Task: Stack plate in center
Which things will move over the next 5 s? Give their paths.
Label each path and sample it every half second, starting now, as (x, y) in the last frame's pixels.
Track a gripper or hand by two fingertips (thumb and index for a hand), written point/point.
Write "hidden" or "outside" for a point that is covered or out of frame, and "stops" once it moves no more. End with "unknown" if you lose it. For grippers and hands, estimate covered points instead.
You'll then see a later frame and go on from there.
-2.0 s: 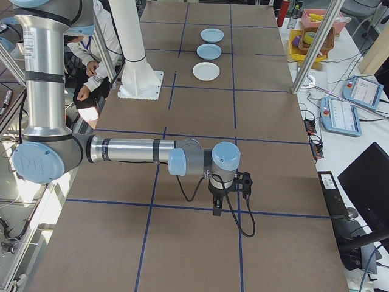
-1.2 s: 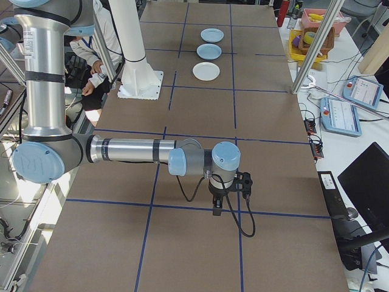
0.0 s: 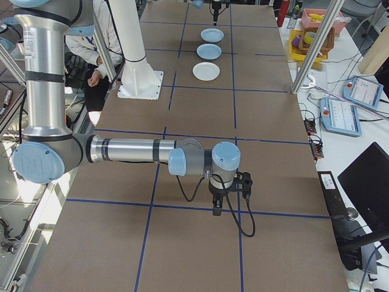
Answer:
light blue plate: (212, 35) (212, 35) (212, 35) (212, 34) (213, 31) (213, 31) (213, 35) (212, 42) (209, 50) stops
left gripper (far arm): (215, 26)/(215, 24) (214, 28)/(214, 26) (212, 30)/(212, 28) (212, 30)/(212, 29) (213, 26)/(213, 24) (213, 25)/(213, 24) (212, 29)/(212, 28) (210, 34)/(210, 32) (207, 39)/(207, 37) (204, 44)/(204, 42) (202, 49)/(201, 47)
human hand on the right: (89, 80)/(89, 85) (88, 81)/(88, 85) (88, 81)/(88, 86) (88, 82)/(88, 86) (91, 83)/(91, 89) stops

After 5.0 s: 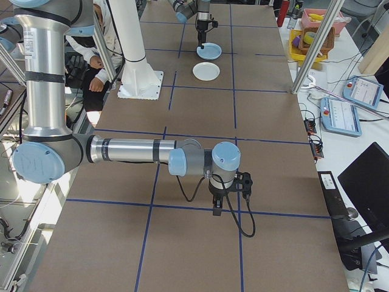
white plate: (206, 71) (206, 71) (206, 71) (205, 68) (205, 62) (208, 46) (209, 46) (209, 48) stops
left gripper (far arm): (202, 49)/(201, 47) (201, 58)/(201, 57) (201, 66)/(200, 65) (201, 62)/(200, 61) (202, 55)/(201, 54) (206, 40)/(206, 38) (208, 39)/(208, 38) (210, 38)/(210, 36) (213, 35)/(213, 34) (216, 21)/(216, 20) outside
human hand on the left: (102, 63)/(101, 68) (102, 64)/(101, 69) (102, 64)/(100, 69) (98, 64)/(97, 70) (96, 66)/(94, 72) (100, 75)/(98, 81) stops
human hand on the right: (91, 86)/(91, 91) (91, 86)/(91, 91) (91, 85)/(91, 90) (93, 77)/(92, 81) (94, 71)/(93, 75) outside outside outside outside outside outside

